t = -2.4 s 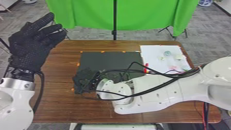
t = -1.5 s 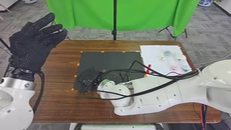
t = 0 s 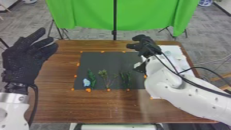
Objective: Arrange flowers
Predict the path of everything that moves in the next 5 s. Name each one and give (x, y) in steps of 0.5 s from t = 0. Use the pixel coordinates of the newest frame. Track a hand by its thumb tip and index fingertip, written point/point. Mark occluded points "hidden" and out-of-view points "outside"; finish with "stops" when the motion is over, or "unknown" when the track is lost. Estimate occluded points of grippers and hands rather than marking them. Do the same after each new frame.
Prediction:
left hand: (45, 59)/(57, 45) (46, 61)/(57, 48) (46, 62)/(58, 49) (46, 62)/(58, 49) (46, 61)/(58, 48) (47, 59)/(59, 46) (49, 52)/(61, 39) (52, 42)/(64, 29) (51, 40)/(63, 27) (49, 38)/(62, 25) (50, 38)/(63, 25)
right hand: (127, 46)/(132, 39) (154, 56)/(161, 52) (166, 66)/(171, 63) (167, 68)/(170, 64) (164, 67)/(166, 62) (151, 63)/(152, 58) (107, 52)/(108, 46) (87, 60)/(87, 54) (86, 66)/(85, 60) (85, 71)/(83, 65) (86, 74)/(83, 70)

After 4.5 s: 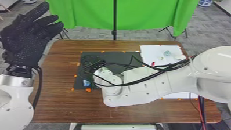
pink flower: hidden (87, 77) (86, 77) hidden hidden hidden (84, 78) (83, 76) (83, 74) (83, 72) (84, 71)
left hand: (49, 38)/(62, 25) (50, 38)/(63, 25) (48, 42)/(61, 28) (48, 43)/(61, 30) (50, 43)/(62, 30) (52, 44)/(64, 31) (52, 44)/(65, 31) (53, 43)/(66, 30) (54, 44)/(66, 30) (51, 47)/(64, 33) (41, 58)/(53, 45)
right hand: (85, 71)/(83, 65) (86, 74)/(83, 70) (86, 76)/(82, 74) (86, 79)/(81, 76) (87, 80)/(82, 77) (87, 81)/(83, 77) (87, 79)/(83, 75) (87, 77)/(83, 73) (87, 75)/(84, 71) (87, 73)/(84, 69) (86, 61)/(87, 52)

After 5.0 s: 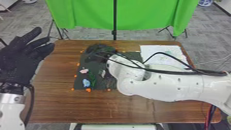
pale blue-white flower: (186, 68) hidden hidden hidden hidden hidden hidden (152, 61) (130, 62) (107, 63) (102, 65)
left hand: (41, 58)/(53, 45) (40, 60)/(52, 47) (39, 62)/(51, 49) (40, 63)/(52, 50) (41, 62)/(53, 49) (42, 62)/(54, 48) (42, 61)/(54, 47) (44, 58)/(56, 45) (46, 54)/(58, 40) (49, 49)/(61, 35) (50, 48)/(62, 34)
right hand: (86, 61)/(87, 52) (120, 61)/(123, 54) (154, 60)/(159, 56) (178, 63)/(184, 61) (179, 66)/(184, 64) (172, 65)/(176, 61) (165, 64)/(169, 59) (153, 63)/(155, 58) (131, 64)/(132, 59) (109, 65)/(109, 60) (104, 66)/(103, 61)

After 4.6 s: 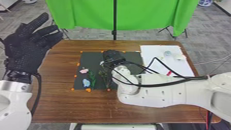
pale blue-white flower: (103, 64) (102, 65) (101, 66) (101, 68) stops
left hand: (49, 48)/(62, 34) (50, 48)/(62, 34) (50, 47)/(63, 34) (50, 48)/(62, 34) (44, 55)/(56, 41) (41, 61)/(53, 47) (40, 62)/(52, 48) (39, 63)/(51, 49) (41, 66)/(52, 52) (42, 65)/(54, 52) (44, 64)/(55, 50)
right hand: (104, 65)/(105, 60) (103, 67)/(103, 61) (103, 68)/(102, 63) (102, 69)/(101, 63) (105, 59)/(105, 52) (127, 50)/(131, 43) (148, 53)/(153, 47) (158, 60)/(161, 53) (157, 64)/(160, 57) stops

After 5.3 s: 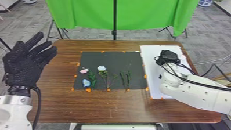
right hand: (158, 63)/(161, 57) (160, 66)/(162, 59) (160, 65)/(162, 58) (151, 60)/(153, 53) (130, 57)/(131, 50) (116, 67)/(115, 62) (112, 69)/(111, 63) (111, 70)/(110, 64) (110, 71)/(109, 66) (109, 72)/(108, 66) (110, 69)/(109, 63)

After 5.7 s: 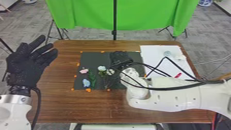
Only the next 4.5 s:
ivory flower: (179, 57) hidden hidden hidden hidden hidden (157, 49) (137, 54) (121, 60) (118, 63)
left hand: (45, 65)/(57, 51) (43, 67)/(54, 53) (40, 70)/(51, 56) (40, 71)/(51, 57) (39, 71)/(50, 57) (39, 72)/(50, 57) (40, 71)/(51, 57) (41, 70)/(52, 56) stops
right hand: (111, 65)/(111, 58) (137, 61)/(139, 54) (162, 56)/(167, 50) (176, 58)/(180, 52) (177, 62)/(180, 56) (175, 63)/(178, 57) (165, 57)/(167, 51) (139, 57)/(140, 51) (123, 63)/(124, 56) (120, 66)/(121, 60)

